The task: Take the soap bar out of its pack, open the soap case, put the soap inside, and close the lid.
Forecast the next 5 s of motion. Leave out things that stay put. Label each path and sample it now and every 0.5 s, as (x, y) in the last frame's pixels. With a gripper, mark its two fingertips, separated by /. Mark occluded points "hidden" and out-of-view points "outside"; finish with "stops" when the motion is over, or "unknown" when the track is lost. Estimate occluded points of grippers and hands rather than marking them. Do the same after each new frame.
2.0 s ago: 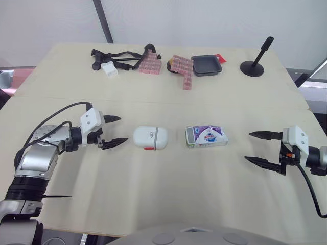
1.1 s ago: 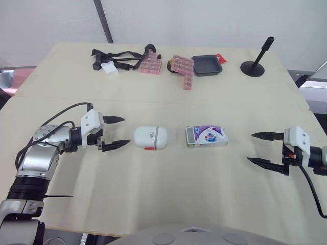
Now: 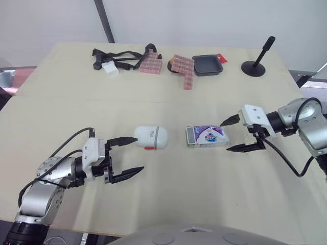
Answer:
purple and white soap pack: (206, 136) (206, 136) (206, 136) (205, 136) (203, 136) (219, 136) (222, 135) (244, 133) (267, 117) (281, 108) (279, 116)
green soap bar: hidden hidden hidden hidden (197, 139) (209, 139) (207, 139) (210, 140) stops
left gripper: (138, 139)/(145, 166) (142, 145)/(149, 172) (143, 148)/(150, 176) (146, 148)/(152, 178) (146, 148)/(154, 177) (147, 149)/(154, 178) (148, 149)/(155, 178) (148, 149)/(154, 179) (148, 151)/(153, 181) (149, 150)/(154, 180) (151, 147)/(157, 178)
right gripper: (220, 126)/(226, 150) (214, 123)/(220, 146) (213, 124)/(218, 146) (215, 126)/(216, 143) (216, 127)/(216, 141) (232, 126)/(232, 140) (236, 124)/(237, 138) (261, 124)/(259, 139) (284, 116)/(276, 128) (294, 111)/(281, 118) (290, 117)/(274, 124)

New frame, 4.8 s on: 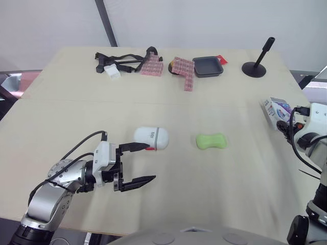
purple and white soap pack: (280, 114) (277, 118) (276, 120) (276, 120) (275, 120) (278, 121) stops
white soap case body with red tab: (145, 138) (144, 139) (144, 139) (144, 139) (144, 139) (146, 138) (152, 141) stops
white soap case lid: (162, 138) (161, 139) (161, 139) (161, 139) (161, 139) (162, 139) (168, 141) stops
left gripper: (150, 145)/(156, 176) (152, 149)/(158, 181) (150, 146)/(154, 176) (145, 138)/(147, 166) (141, 130)/(140, 155) (143, 127)/(141, 150) (149, 128)/(147, 151) (151, 128)/(148, 151) (153, 129)/(150, 153) stops
right gripper: (291, 115)/(277, 123) (288, 119)/(270, 126) (275, 125)/(260, 136) (256, 133)/(246, 150) (237, 141)/(233, 164) (236, 143)/(231, 167) (236, 143)/(231, 166) (237, 143)/(232, 167) (238, 145)/(233, 169) stops

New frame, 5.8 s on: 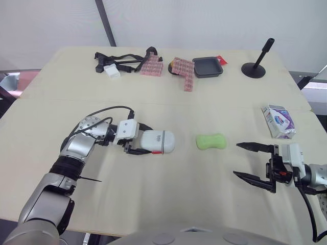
purple and white soap pack: (278, 121) (278, 121) (283, 123) (287, 125) (288, 126) (288, 126) (288, 126) (288, 126) (288, 126) hidden (288, 126)
white soap case body with red tab: (153, 142) (157, 138) (174, 131) (182, 129) (182, 129) (182, 128) (182, 129) (182, 133) stops
white soap case lid: (170, 142) (174, 138) (194, 131) (202, 129) (202, 129) (202, 128) (203, 129) (207, 134) (226, 136) (252, 139) (254, 139)
left gripper: (154, 131)/(152, 152) (158, 126)/(157, 149) (175, 118)/(175, 143) (183, 115)/(183, 141) (183, 116)/(184, 142) (183, 115)/(184, 141) (182, 116)/(183, 143) (181, 119)/(183, 146) (180, 121)/(181, 147) stops
right gripper: (236, 144)/(233, 171) (236, 142)/(232, 164) (217, 127)/(210, 136) (207, 127)/(197, 131) (204, 127)/(194, 130) (202, 127)/(197, 128) (203, 129)/(199, 128) (207, 133)/(203, 133) (227, 135)/(223, 135) (256, 136)/(249, 145) (256, 136)/(249, 142)

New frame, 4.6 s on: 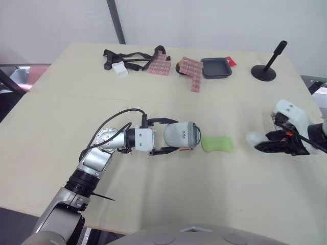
purple and white soap pack: hidden (288, 126) (288, 126) (288, 126) (288, 126) (284, 124) (279, 122) stops
white soap case body with red tab: (180, 135) (181, 135) (181, 136) (179, 136) (178, 136) (173, 135) (167, 134) (169, 138) (171, 135) (173, 135) (165, 137)
white soap case lid: (257, 140) (253, 139) (259, 138) (258, 138) (258, 138) (256, 137) (252, 135) stops
gray ribbed soap tray: (184, 135) (185, 135) (185, 136) (183, 136) (182, 136) (178, 135) (171, 134) (173, 139) (176, 136) (178, 137) (179, 139)
left gripper: (179, 121)/(180, 148) (180, 122)/(181, 148) (180, 122)/(181, 149) (178, 123)/(180, 149) (177, 123)/(178, 149) (173, 123)/(173, 147) (167, 122)/(166, 145) (169, 126)/(167, 148) (172, 125)/(169, 145) (173, 125)/(169, 144) (165, 127)/(161, 146)
right gripper: (263, 136)/(254, 147) (254, 136)/(247, 140) (259, 136)/(252, 138) (248, 130)/(242, 140) (237, 125)/(231, 143) (231, 136)/(227, 162) (227, 159)/(227, 191) (227, 155)/(224, 184) (226, 155)/(222, 184) stops

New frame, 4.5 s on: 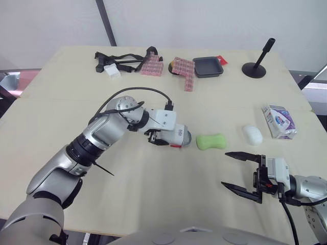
white soap case body with red tab: (173, 135) (165, 137) (157, 139) (152, 139) (151, 137) stops
gray ribbed soap tray: (178, 137) (179, 139) (180, 142) stops
left gripper: (173, 125)/(169, 144) (165, 127)/(161, 146) (157, 128)/(153, 149) (153, 128)/(149, 149) (152, 126)/(148, 147) (151, 123)/(146, 146) (145, 121)/(145, 147) (130, 143)/(137, 169) (138, 161)/(145, 194) (136, 155)/(143, 186) (129, 152)/(135, 182)
right gripper: (225, 154)/(221, 182) (225, 154)/(222, 182) (226, 154)/(222, 182) (226, 155)/(223, 183) (227, 156)/(224, 184) (228, 156)/(226, 184) (229, 148)/(228, 177) (225, 124)/(225, 151) (210, 129)/(213, 152) (206, 131)/(208, 153) (206, 131)/(208, 153)

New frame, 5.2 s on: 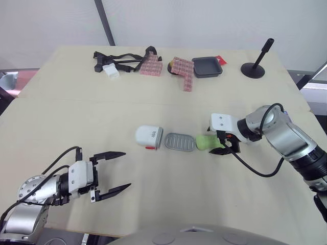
green soap bar: (212, 142) (211, 141) (193, 139) (182, 138) (181, 139) stops
left gripper: (126, 154)/(131, 183) (123, 155)/(128, 184) (119, 146)/(125, 173) (117, 140)/(124, 166) (118, 139)/(125, 165) (120, 138)/(127, 164) (126, 132)/(131, 158) (137, 123)/(136, 148) (148, 122)/(142, 145) (152, 124)/(145, 146) (152, 128)/(145, 151)
right gripper: (207, 131)/(208, 152) (207, 134)/(208, 148) (191, 132)/(191, 145) (180, 131)/(180, 145) (179, 131)/(179, 148) (182, 130)/(180, 151) (194, 134)/(189, 157) (210, 147)/(203, 172) (215, 154)/(205, 179) (214, 155)/(204, 181) (212, 154)/(203, 181)

